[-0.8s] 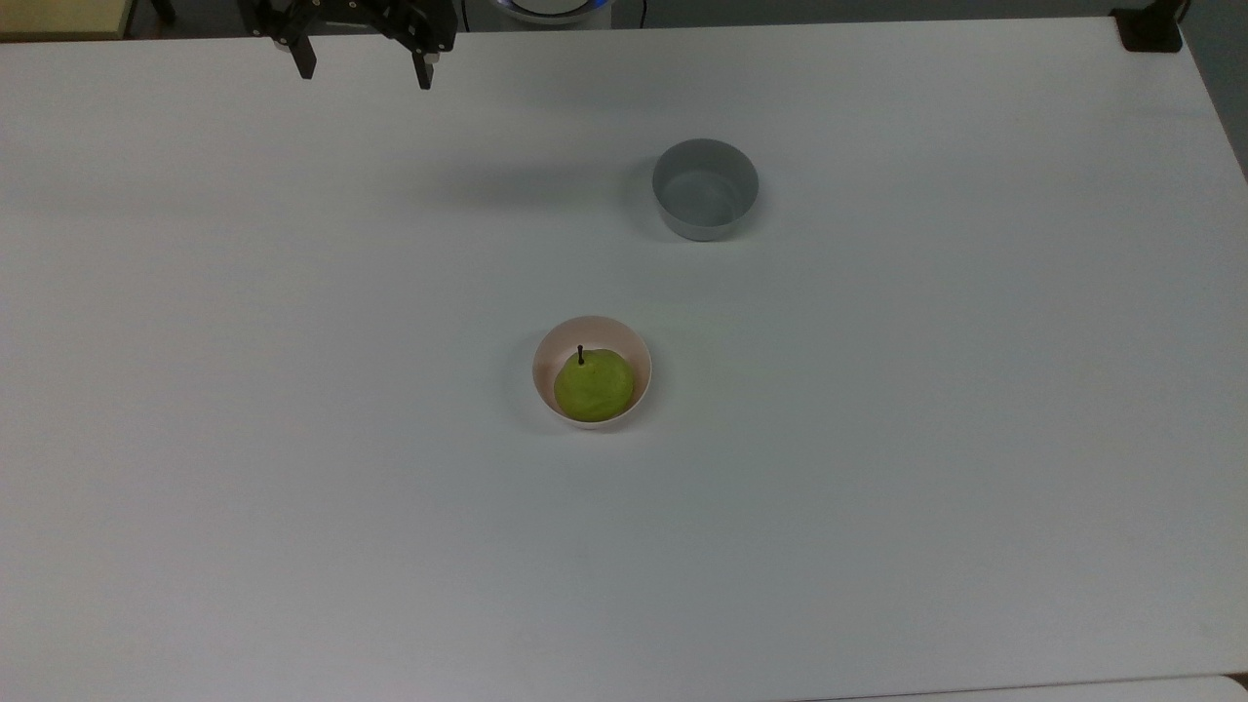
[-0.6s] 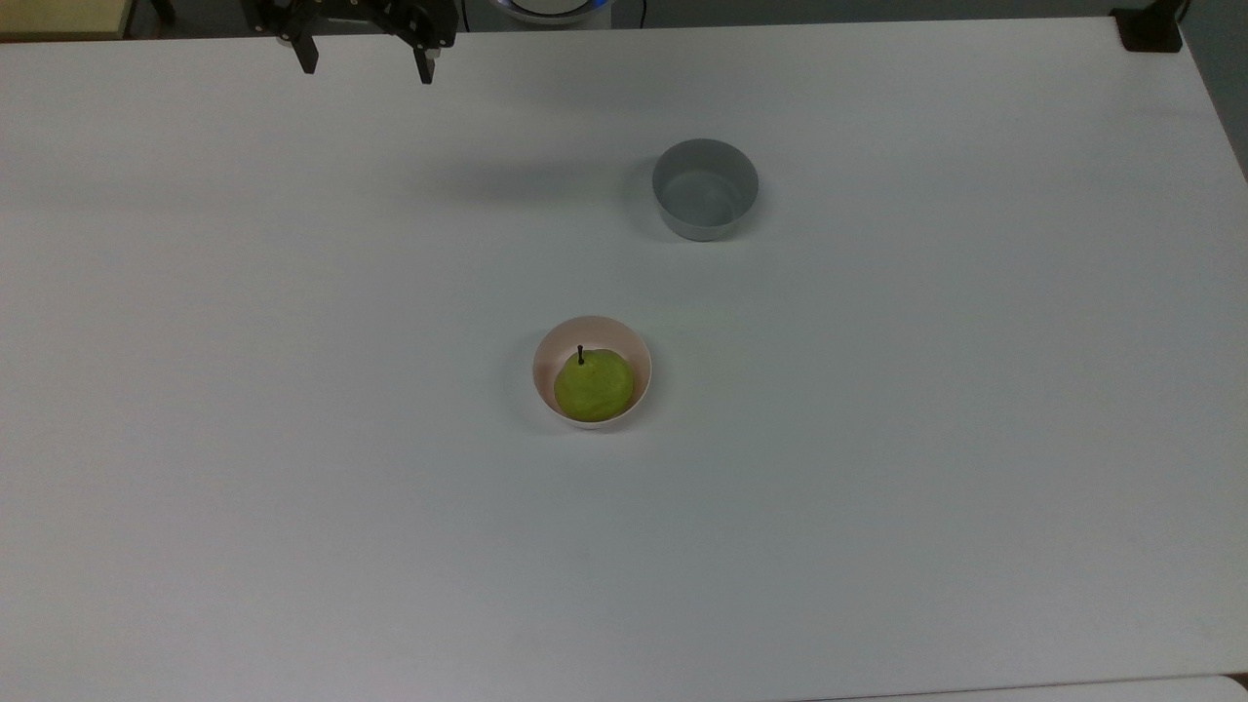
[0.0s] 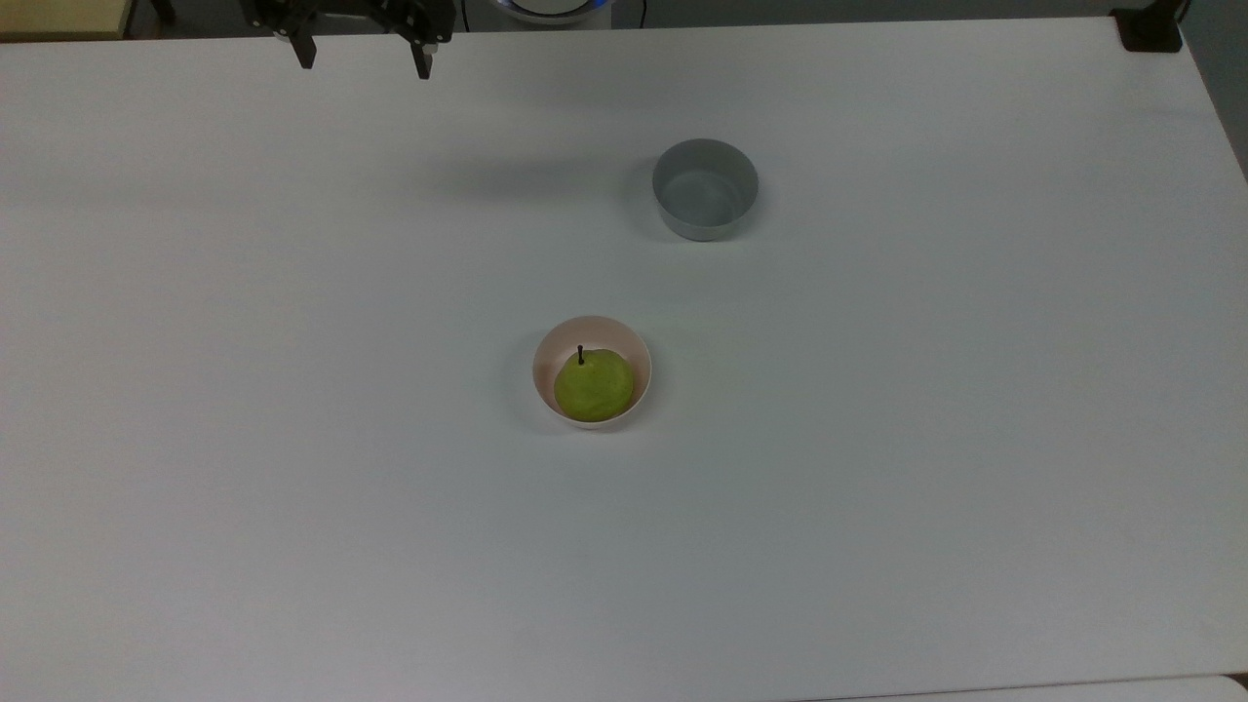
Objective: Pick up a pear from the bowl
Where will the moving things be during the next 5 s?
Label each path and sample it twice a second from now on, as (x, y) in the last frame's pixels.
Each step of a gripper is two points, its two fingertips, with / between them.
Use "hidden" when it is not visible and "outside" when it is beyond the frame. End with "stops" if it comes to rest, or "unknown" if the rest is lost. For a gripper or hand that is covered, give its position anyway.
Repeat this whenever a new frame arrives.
green pear: (593, 384) (593, 384) (593, 384) (593, 384) (593, 384) (591, 385) (588, 387) (586, 376) (530, 328) (417, 275) (367, 286)
gripper: (316, 65)/(421, 74) (340, 112)/(446, 119) (459, 225)/(564, 226) (530, 334)/(624, 335) (540, 366)/(628, 367) (542, 373)/(628, 374) (556, 382)/(624, 383) (559, 381)/(628, 382) (520, 301)/(599, 304) (352, 256)/(431, 264) (332, 276)/(406, 282)

